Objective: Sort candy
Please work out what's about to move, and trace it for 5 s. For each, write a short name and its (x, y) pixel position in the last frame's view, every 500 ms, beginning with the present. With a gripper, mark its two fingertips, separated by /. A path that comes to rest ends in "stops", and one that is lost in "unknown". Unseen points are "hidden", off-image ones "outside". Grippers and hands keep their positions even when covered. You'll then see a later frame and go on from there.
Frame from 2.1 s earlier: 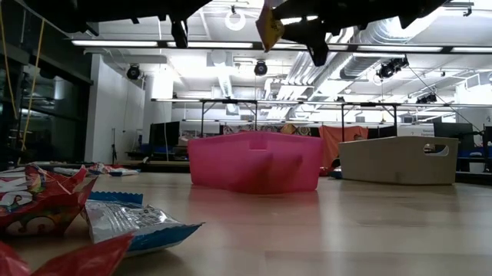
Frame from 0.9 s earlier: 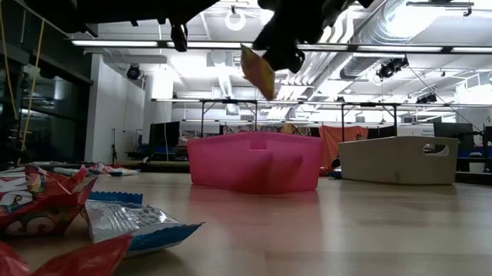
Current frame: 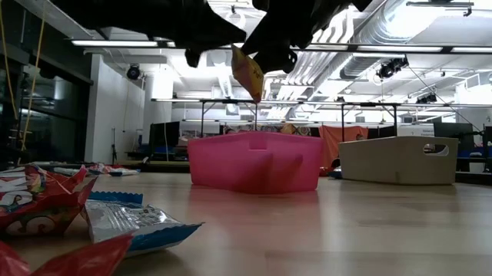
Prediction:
yellow candy packet: (247, 73) (229, 146) hidden hidden hidden hidden hidden hidden hidden hidden hidden
robot's left gripper: (246, 38)/(246, 38) (244, 74)/(244, 74) outside outside outside outside outside outside outside outside outside
robot's right gripper: (247, 52)/(247, 73) (253, 51)/(253, 71) (301, 35)/(295, 56) (343, 23)/(340, 42) (342, 26)/(340, 47) (344, 29)/(341, 48) (371, 52)/(359, 63) (377, 55)/(361, 64) stops

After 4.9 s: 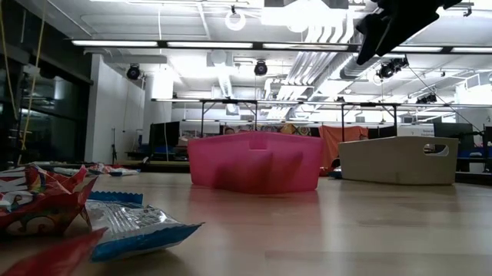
white and blue candy packet: (74, 171) (74, 171) (74, 171) (74, 171) (74, 171) (74, 171) (74, 171) (74, 171) (75, 170) (76, 169) (82, 161)
robot's left gripper: outside (265, 13)/(265, 13) (249, 81)/(249, 81) (240, 98)/(240, 93) (231, 13)/outside (212, 28)/(212, 7) (211, 29)/(211, 5) (148, 110)/(159, 102) (78, 153)/(85, 157) (79, 169)/(88, 174) (81, 173)/(82, 174)
robot's right gripper: (378, 56)/(361, 64) (383, 57)/(365, 65) (379, 41)/(368, 54) (337, 18)/(340, 38) (337, 19)/(339, 38) (330, 12)/(332, 31) (322, 1)/(326, 22) (321, 3)/(326, 23) (321, 4)/(326, 24) (317, 16)/(323, 34) (315, 19)/(321, 37)

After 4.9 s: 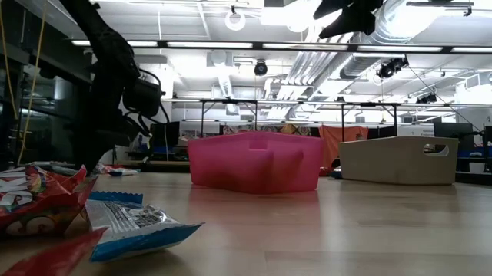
white and blue candy packet: (76, 169) (108, 127) hidden hidden hidden hidden hidden hidden hidden hidden hidden
robot's left gripper: (77, 175)/(81, 177) (116, 121)/(116, 121) outside outside outside (137, 14)/outside (206, 46)/(209, 32) (205, 48)/(209, 33) (204, 49)/(208, 33) (205, 28)/(207, 7) outside
robot's right gripper: (315, 20)/(321, 37) (315, 20)/(321, 37) (315, 26)/(321, 39) (313, 35)/(322, 46) (313, 36)/(321, 47) (312, 17)/(315, 38) (340, 10)/(342, 43) outside outside outside (405, 75)/(405, 75)

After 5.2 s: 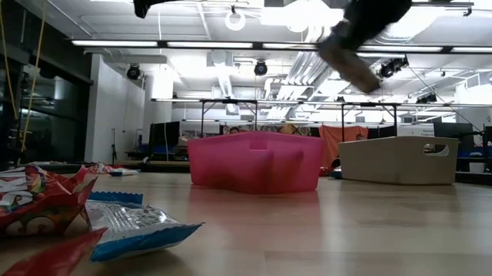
brown candy bar: (349, 65) (202, 23) hidden hidden hidden hidden hidden hidden hidden hidden hidden
robot's left gripper: outside outside outside outside outside outside (184, 9)/outside (183, 10)/outside (183, 13)/outside (177, 80)/(191, 69) (130, 151)/(146, 152)
robot's right gripper: (338, 47)/(338, 48) outside outside outside outside outside/(180, 25) (315, 43)/(292, 65) (367, 19)/(362, 68) (357, 22)/(352, 58) (342, 41)/(346, 55) (334, 61)/(346, 72)

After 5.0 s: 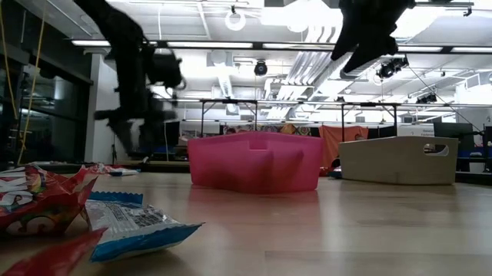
robot's left gripper: (130, 151)/(146, 152) (114, 173)/(133, 173) (127, 170)/(131, 169) (154, 84)/(154, 84) outside outside outside outside outside outside (168, 17)/outside
robot's right gripper: (334, 61)/(346, 72) (338, 70)/(347, 78) (340, 71)/(348, 79) (337, 69)/(344, 77) stops

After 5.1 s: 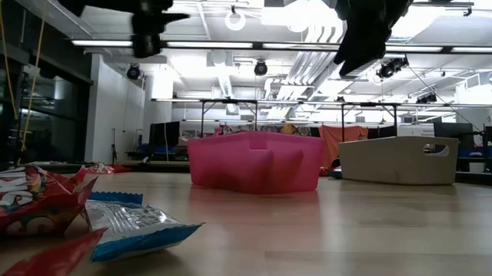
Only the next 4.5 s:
robot's left gripper: (187, 16)/outside (207, 19)/(210, 6) (207, 24)/(210, 8) (207, 24)/(210, 7) (207, 25)/(210, 7) (207, 17)/outside outside outside outside outside
robot's right gripper: (337, 63)/(342, 74) (343, 42)/(351, 57) (306, 72)/(321, 85) (272, 133)/(291, 141) (275, 165)/(295, 169) (289, 168)/(291, 168) (283, 130)/(283, 130) outside outside outside

